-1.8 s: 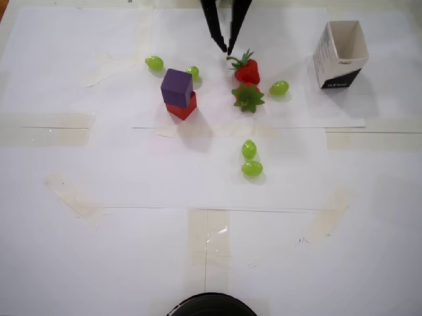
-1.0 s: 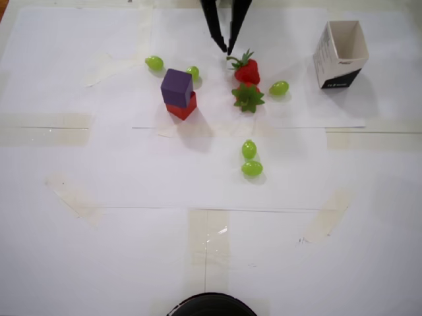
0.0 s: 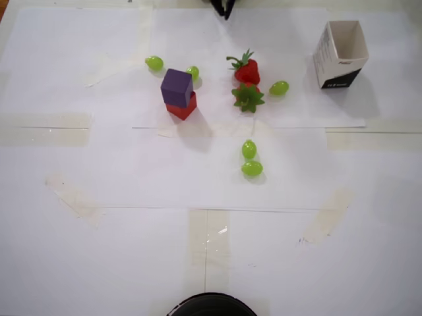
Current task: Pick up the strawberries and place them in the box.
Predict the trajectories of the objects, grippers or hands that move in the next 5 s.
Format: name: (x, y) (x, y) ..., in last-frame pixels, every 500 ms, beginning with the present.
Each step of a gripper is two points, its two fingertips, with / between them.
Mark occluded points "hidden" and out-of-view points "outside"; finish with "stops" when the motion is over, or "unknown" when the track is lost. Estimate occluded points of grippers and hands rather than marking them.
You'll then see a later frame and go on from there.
red strawberry with green leaves: (246, 69) (246, 69) (246, 69) (246, 69) (246, 69) (246, 69) (246, 70) (250, 64) (255, 54) (267, 34) (309, 10)
black robot gripper: (222, 15)/(226, 18) outside (239, 2)/(244, 5) (238, 15)/(247, 14) (232, 37)/(253, 30) (222, 63)/(258, 51) (227, 78)/(260, 65) (233, 76)/(262, 63) (240, 68)/(265, 54) (252, 50)/(275, 35) (294, 27)/(314, 11)

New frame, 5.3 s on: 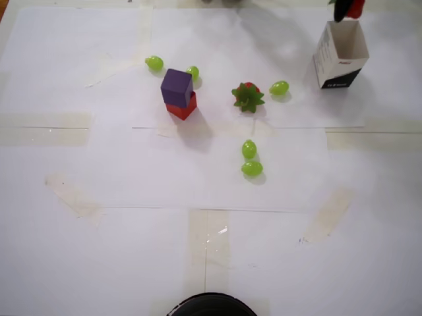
red strawberry with green leaves: (350, 5) (355, 12) (361, 18) (355, 30) (350, 41) stops
black robot gripper: (338, 21)/(353, 7) (344, 30)/(358, 13) (349, 38)/(363, 20) (321, 43)/(346, 21) (292, 47)/(328, 22) (230, 74)/(273, 58) (222, 91)/(262, 75) (227, 97)/(265, 82) (232, 105)/(266, 90) (232, 105)/(265, 91) (236, 106)/(265, 91)

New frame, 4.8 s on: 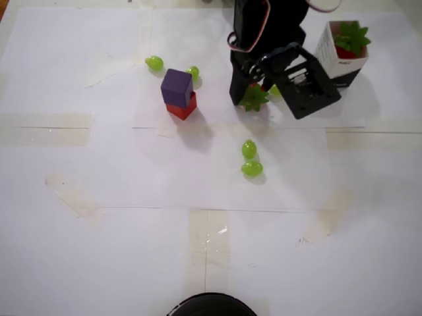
red strawberry with green leaves: (350, 41) (350, 41) (350, 41) (350, 41) (349, 43) (345, 47) (342, 48) (345, 45) (342, 48) stops
red strawberry with green leaves: (253, 95) (255, 97) (266, 49) (319, 30) (359, 18) (351, 36) (348, 37) (352, 34) (349, 37) stops
black robot gripper: (235, 105)/(264, 91) (238, 107)/(266, 92) (247, 65)/(278, 43) (299, 49)/(326, 30) (340, 41)/(362, 22) (335, 56)/(355, 37) (333, 57)/(353, 39) (337, 54)/(356, 37) (345, 48)/(356, 36) (363, 22)/(368, 18) outside

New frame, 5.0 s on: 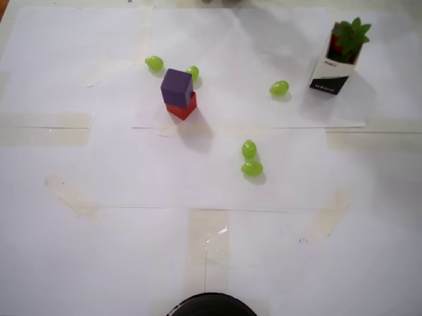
black robot gripper: outside outside (222, 5)/(227, 9) (222, 31)/(226, 35) (223, 45)/(227, 48) (223, 46)/(226, 49) (223, 47)/(227, 49) (225, 46)/(229, 48) (223, 41)/(227, 44) stops

